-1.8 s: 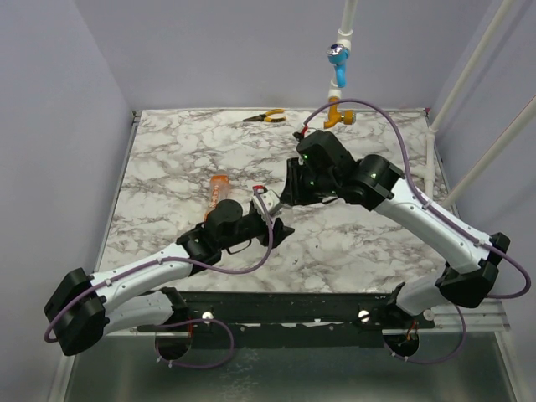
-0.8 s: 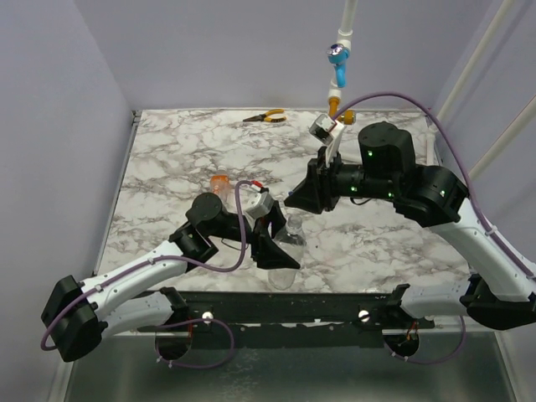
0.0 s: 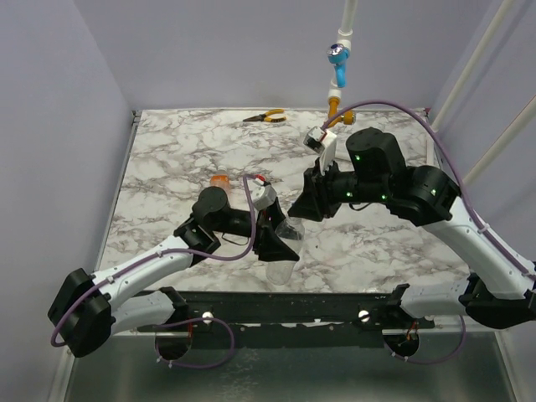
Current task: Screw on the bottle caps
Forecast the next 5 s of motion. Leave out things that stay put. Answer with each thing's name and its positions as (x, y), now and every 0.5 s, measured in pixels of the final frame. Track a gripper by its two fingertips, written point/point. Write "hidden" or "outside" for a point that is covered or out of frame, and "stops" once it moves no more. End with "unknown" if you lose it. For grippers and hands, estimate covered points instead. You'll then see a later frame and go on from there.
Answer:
clear plastic bottle: (286, 250) (283, 245) (283, 242) (281, 235) (280, 232) (279, 226) (280, 220) stops
robot's left gripper: (303, 238)/(300, 255) (300, 235)/(297, 250) (299, 228)/(298, 244) (294, 217)/(297, 233) (291, 213)/(296, 230) (290, 208)/(296, 225) (291, 203)/(298, 220) (291, 198)/(298, 215) (290, 196)/(298, 213) (290, 196)/(297, 213) (292, 200)/(298, 218)
robot's right gripper: (290, 210)/(295, 204) (289, 206)/(295, 201) (285, 203)/(292, 197) (279, 196)/(286, 190) (279, 196)/(286, 190) (279, 194)/(287, 189) (278, 192)/(290, 184) (275, 191)/(292, 180) (275, 188)/(293, 178) (274, 191)/(297, 179) (275, 196)/(297, 180)

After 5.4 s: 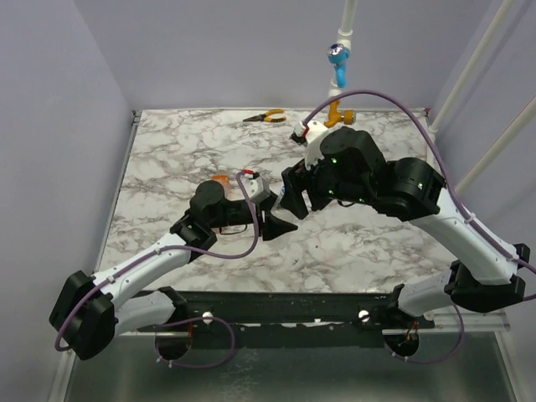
clear plastic bottle: (280, 222) (277, 232) (277, 235) (277, 236) (277, 236) (277, 236) (277, 236) (277, 233) (279, 217) (281, 196) (281, 188)
robot's left gripper: (294, 207)/(298, 226) (292, 217)/(294, 236) (291, 219)/(293, 238) (291, 220)/(293, 239) (291, 220)/(293, 239) (291, 220)/(293, 239) (291, 220)/(293, 239) (290, 215)/(293, 234) (284, 199)/(294, 216) (276, 182)/(291, 195) (272, 173)/(289, 183)
robot's right gripper: (282, 201)/(303, 184) (277, 207)/(294, 190) (276, 205)/(289, 192) (279, 206)/(288, 198) (279, 208)/(293, 195) (278, 203)/(293, 190) (278, 202)/(290, 192) (280, 200)/(288, 194) (279, 188)/(289, 184) (278, 171)/(288, 170) (271, 161)/(283, 162)

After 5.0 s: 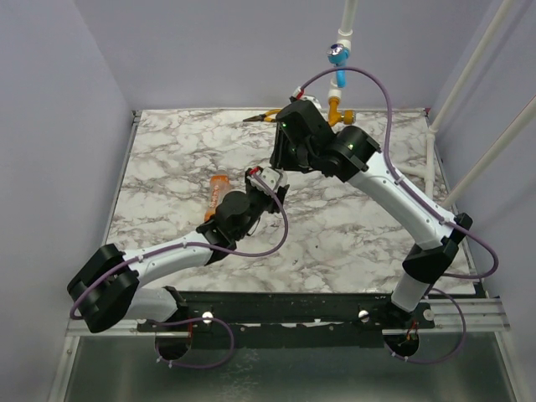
clear plastic bottle: (281, 188) (286, 188) (286, 190) (286, 193) (283, 198) (285, 210) (284, 216) (284, 217) (283, 215) (282, 212) (281, 209)
robot's left gripper: (272, 173)/(289, 184) (283, 174)/(299, 186) (287, 177)/(302, 189) (289, 178)/(303, 191) (289, 183)/(302, 198) (296, 194)/(304, 211) (298, 201)/(303, 218) (297, 202)/(302, 219) (297, 201)/(302, 218) (296, 199)/(301, 215) (294, 196)/(299, 212)
robot's right gripper: (271, 162)/(283, 162) (269, 159)/(288, 160) (271, 159)/(290, 160) (269, 158)/(296, 159) (285, 155)/(317, 154) (287, 170)/(309, 162) (277, 172)/(297, 162) (278, 175)/(294, 168) (275, 175)/(293, 167) (273, 175)/(290, 168) (273, 175)/(288, 169)

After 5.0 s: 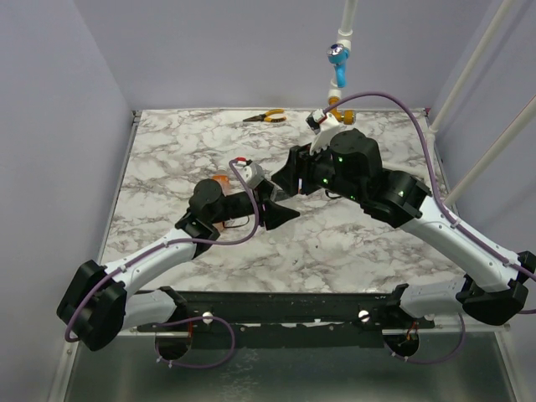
clear plastic bottle: (281, 209) (278, 205) (277, 204) (278, 211) (279, 212) (281, 202) (283, 190) (283, 180) (281, 180) (284, 192) (282, 205)
robot's left gripper: (294, 196)/(299, 212) (291, 194)/(297, 209) (291, 194)/(296, 209) (292, 199)/(296, 214) (293, 200)/(296, 215) (293, 193)/(298, 207) (288, 178)/(301, 189) (282, 166)/(299, 174) (280, 167)/(297, 176) (290, 179)/(303, 192) (294, 192)/(303, 208)
robot's right gripper: (273, 175)/(288, 169) (274, 176)/(289, 170) (270, 179)/(294, 169) (268, 176)/(287, 167) (272, 176)/(284, 171) (276, 170)/(285, 166) (279, 155)/(288, 154) (279, 145)/(292, 145) (273, 149)/(295, 149) (270, 168)/(295, 162) (272, 178)/(298, 167)

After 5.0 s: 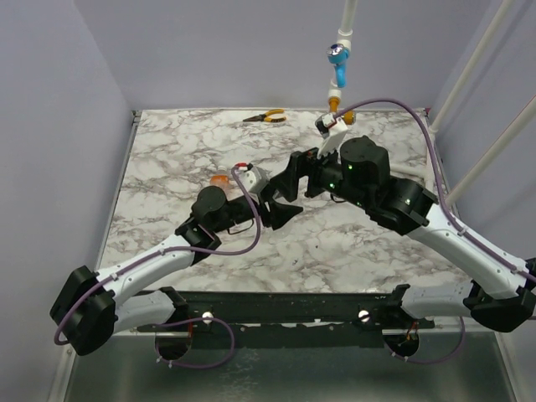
clear plastic bottle: (282, 205) (281, 215) (279, 222) (278, 221) (279, 218) (279, 216) (280, 207) (280, 188) (283, 181) (286, 180) (282, 189)
blue and white bottle cap: hidden (287, 181) (283, 185) (281, 185) (282, 182) (283, 179) (283, 172) (281, 160) hidden hidden hidden
robot's left gripper: (294, 192)/(303, 207) (296, 203)/(301, 220) (294, 207)/(297, 225) (292, 207)/(295, 225) (293, 208)/(295, 226) (294, 206)/(296, 224) (293, 199)/(298, 214) (283, 176)/(296, 189) (279, 171)/(295, 180) (287, 165)/(303, 177) (283, 176)/(298, 188)
robot's right gripper: (272, 178)/(298, 167) (274, 192)/(294, 174) (278, 192)/(293, 174) (277, 194)/(286, 179) (277, 191)/(283, 181) (279, 187)/(283, 180) (280, 178)/(286, 173) (277, 159)/(285, 157) (280, 152)/(289, 152) (273, 152)/(294, 151) (274, 161)/(301, 158)

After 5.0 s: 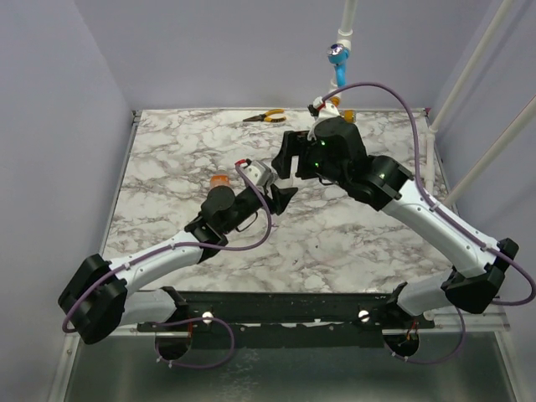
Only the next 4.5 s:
clear plastic bottle: (282, 189) (281, 197) (278, 207) (279, 213) (281, 214) (281, 214) (282, 209) (281, 192) (281, 181) (279, 178)
blue and white bottle cap: hidden (285, 165) (283, 173) (284, 178) (286, 179) (286, 178) (286, 173) (282, 162) hidden hidden
robot's left gripper: (283, 176)/(298, 188) (287, 183)/(299, 196) (288, 193)/(297, 209) (292, 201)/(297, 217) (295, 203)/(299, 219) (295, 201)/(299, 218) (296, 199)/(300, 215) (288, 182)/(299, 194) (282, 168)/(297, 177) (276, 166)/(293, 174)
robot's right gripper: (274, 161)/(301, 158) (274, 172)/(302, 163) (291, 176)/(306, 160) (286, 184)/(291, 169) (284, 184)/(288, 172) (284, 184)/(287, 175) (285, 179)/(288, 173) (280, 162)/(285, 159) (277, 149)/(284, 147) (272, 146)/(281, 146)

